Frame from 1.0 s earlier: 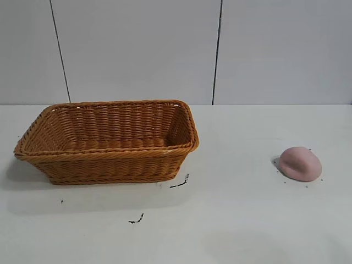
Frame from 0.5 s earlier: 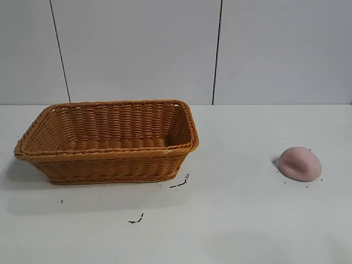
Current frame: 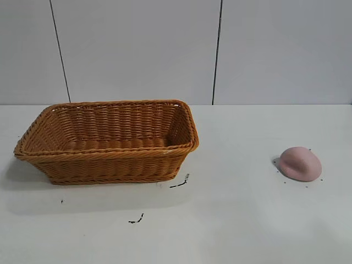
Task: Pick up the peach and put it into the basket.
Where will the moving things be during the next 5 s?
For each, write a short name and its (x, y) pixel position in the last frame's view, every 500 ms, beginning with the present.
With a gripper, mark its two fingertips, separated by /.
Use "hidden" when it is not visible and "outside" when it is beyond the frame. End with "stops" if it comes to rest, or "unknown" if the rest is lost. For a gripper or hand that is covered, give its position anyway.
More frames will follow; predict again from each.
pink peach: (300, 164) (300, 164) (300, 164) (300, 164) (300, 164) (297, 109) (294, 44) (179, 51) (133, 127) (129, 142) (129, 144)
black gripper: outside outside outside (286, 165)/(333, 161) (287, 169)/(325, 167) (291, 115)/(317, 110) (295, 50)/(310, 41) (183, 59)/(195, 49) (136, 133)/(144, 126) (112, 142)/(153, 128) (108, 61)/(158, 56)

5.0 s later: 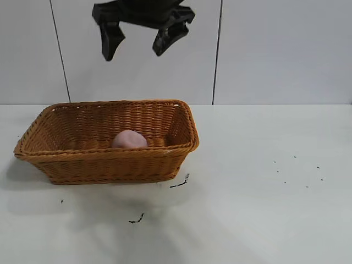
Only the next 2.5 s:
black gripper: (108, 61)/(158, 56) (224, 53)/(271, 51) (300, 46)/(331, 47) (349, 29)/(351, 31) outside outside

